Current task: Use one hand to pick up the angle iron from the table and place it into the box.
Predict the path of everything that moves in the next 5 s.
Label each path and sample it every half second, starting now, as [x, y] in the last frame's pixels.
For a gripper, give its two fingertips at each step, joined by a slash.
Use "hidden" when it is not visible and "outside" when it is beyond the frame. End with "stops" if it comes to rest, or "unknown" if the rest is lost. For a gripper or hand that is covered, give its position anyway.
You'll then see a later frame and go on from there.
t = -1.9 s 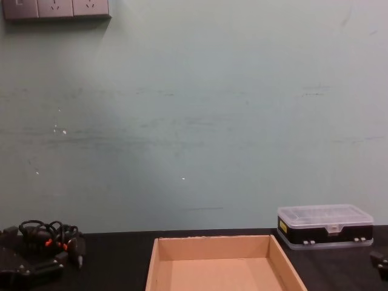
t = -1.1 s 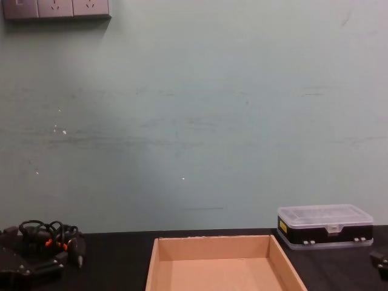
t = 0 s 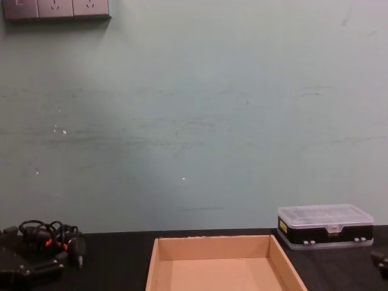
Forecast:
robot's right gripper: [376, 259]/outside [368, 227]/outside [377, 186]/outside [384, 218]/outside outside outside outside outside outside outside outside

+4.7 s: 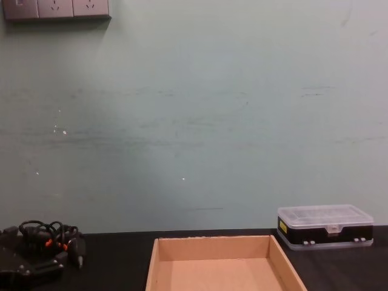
silver angle bracket: hidden hidden hidden hidden hidden [259, 241] [248, 243] [241, 248] [239, 270] stops
robot's right gripper: outside outside outside outside [309, 260]/[320, 241] [248, 239]/[262, 226] [241, 238]/[255, 227] [231, 242]/[245, 231] [229, 254]/[245, 241] [222, 250]/[253, 226] [241, 227]/[273, 200]

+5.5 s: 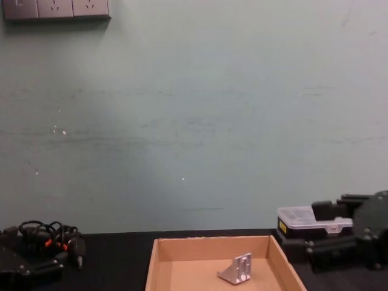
robot's right gripper: [289, 253]/[315, 213] outside/[327, 286] outside outside outside outside outside outside outside outside outside

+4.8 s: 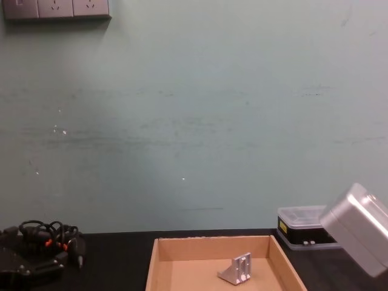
silver angle bracket: hidden [236, 269] [227, 267] [226, 266] [239, 273] [254, 279] [259, 280] stops
robot's right gripper: outside outside [218, 255]/[237, 239] [211, 265]/[229, 250] [230, 270]/[247, 255] [229, 278]/[258, 254] [229, 251]/[268, 224] [259, 262]/[299, 230] outside outside outside

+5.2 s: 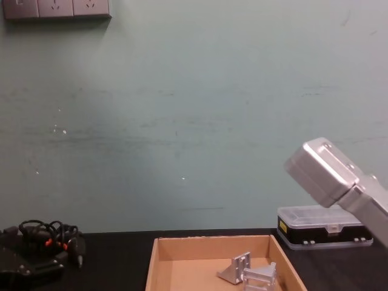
silver angle bracket: hidden hidden hidden hidden hidden hidden hidden [229, 252] [217, 256] [213, 267] [217, 278]
robot's right gripper: outside outside outside outside outside outside outside/[230, 283] [222, 246]/[241, 233] [203, 264]/[221, 251] [201, 266]/[218, 254] [201, 276]/[218, 263]

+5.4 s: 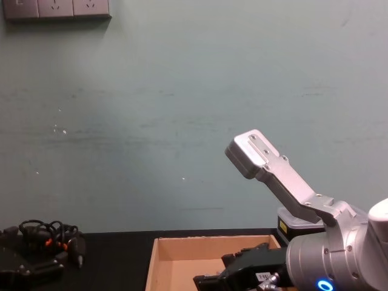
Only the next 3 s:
robot's right gripper: [199, 283]/[223, 264] [192, 265]/[230, 235] [240, 207]/[283, 183] [312, 235]/[355, 212] [342, 254]/[386, 232] stops

